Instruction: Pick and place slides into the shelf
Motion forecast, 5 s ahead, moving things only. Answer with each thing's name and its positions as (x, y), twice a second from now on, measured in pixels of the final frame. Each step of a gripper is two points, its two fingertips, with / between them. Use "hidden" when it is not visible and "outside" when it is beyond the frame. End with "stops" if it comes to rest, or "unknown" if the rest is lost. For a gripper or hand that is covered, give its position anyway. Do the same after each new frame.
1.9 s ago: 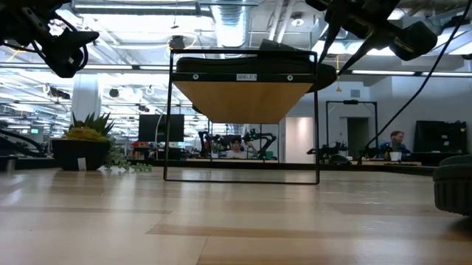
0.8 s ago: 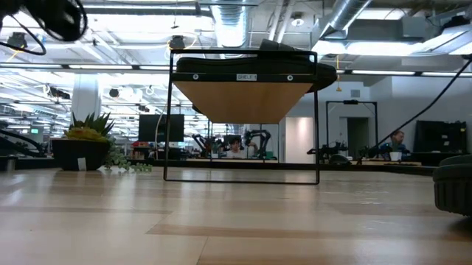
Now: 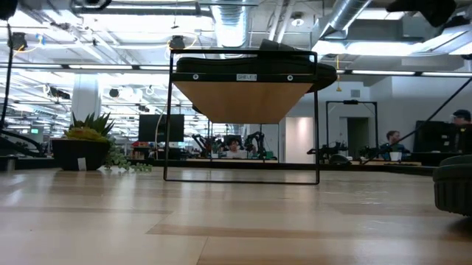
black slide sandal: (460, 185) (460, 185) (460, 185) (460, 185) (460, 185) (460, 185) (460, 185) (460, 185) (454, 150) (463, 175) (453, 155)
robot's right gripper: outside/(388, 8) outside/(397, 0) outside/(466, 16) outside outside outside outside outside outside outside outside

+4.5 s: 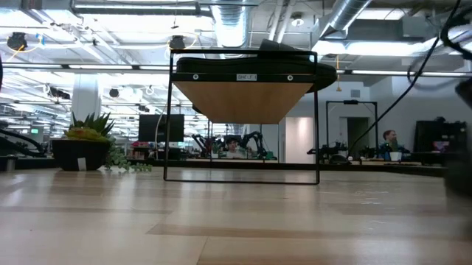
black slide sandal: (463, 175) (453, 155) (444, 134) (438, 121) hidden hidden hidden (454, 171) (453, 167) (452, 161) (452, 155)

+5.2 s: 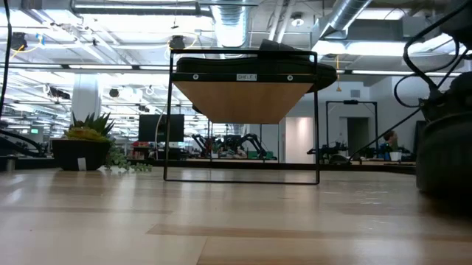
black slide sandal: (451, 153) (446, 102) (440, 51) (428, 10) (395, 5) (361, 1) (345, 1) (332, 1) (334, 1) (343, 1) hidden
robot's right gripper: outside outside outside outside (409, 1)/(409, 3) (369, 5)/(369, 6) (357, 10)/(357, 10) (352, 3)/(352, 4) (355, 5)/(355, 6) (355, 1)/(356, 2) outside

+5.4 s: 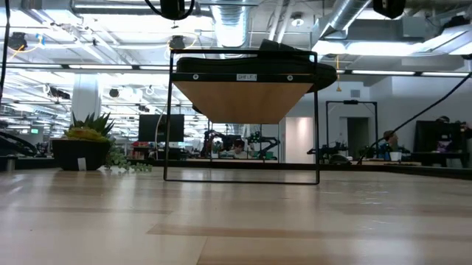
black slide sandal: hidden (313, 1) hidden hidden hidden hidden hidden (258, 0) (255, 0) hidden hidden
robot's left gripper: outside outside outside outside outside outside outside outside outside outside (191, 1)/outside
robot's right gripper: outside (321, 1)/(321, 2) outside outside outside outside outside/(331, 13) outside/(357, 15) (380, 23)/(387, 39) (384, 28)/(391, 43) (385, 30)/(394, 44)

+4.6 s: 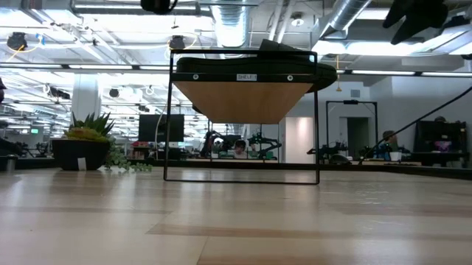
black slide sandal: hidden hidden hidden (220, 32) (230, 47) (235, 53) (234, 58) (236, 66) (241, 75) stops
black slide sandal: (258, 67) (258, 67) (258, 67) (258, 67) (258, 67) (258, 67) (258, 67) (263, 65) (271, 61) stops
wooden shelf with black metal frame: (242, 110) (242, 110) (242, 110) (242, 110) (242, 110) (242, 110) (242, 110) (246, 109) (253, 107) stops
robot's left gripper: outside outside (184, 20)/(185, 16) (201, 35)/(202, 31) (209, 56)/(210, 52) (209, 60)/(210, 56) (208, 68)/(210, 64) (211, 71)/(213, 66) (212, 80)/(214, 73) (208, 84)/(212, 74) (207, 90)/(214, 67)
robot's right gripper: (385, 28)/(392, 43) (385, 31)/(395, 45) (382, 33)/(394, 46) (377, 40)/(389, 51) (378, 40)/(389, 51) (378, 39)/(390, 51) (378, 39)/(390, 51) (378, 39)/(390, 51) (379, 36)/(390, 49) stops

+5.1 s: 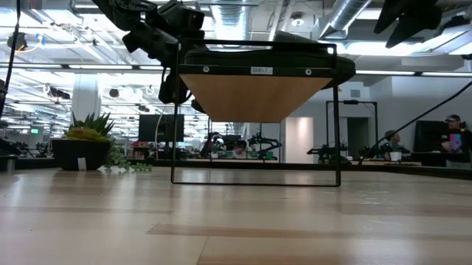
robot's left gripper: (206, 90)/(214, 65) (204, 86)/(209, 58) (201, 92)/(207, 68) (196, 86)/(202, 65) (191, 2)/outside outside outside outside outside outside outside
robot's right gripper: (376, 34)/(387, 48) (375, 35)/(386, 48) (375, 35)/(386, 48) (364, 35)/(379, 48) (335, 52)/(355, 58) (322, 75)/(332, 75) (305, 39)/(305, 39) (310, 83)/(310, 83) (307, 83)/(307, 83) (302, 90)/(302, 90) (298, 90)/(298, 90)

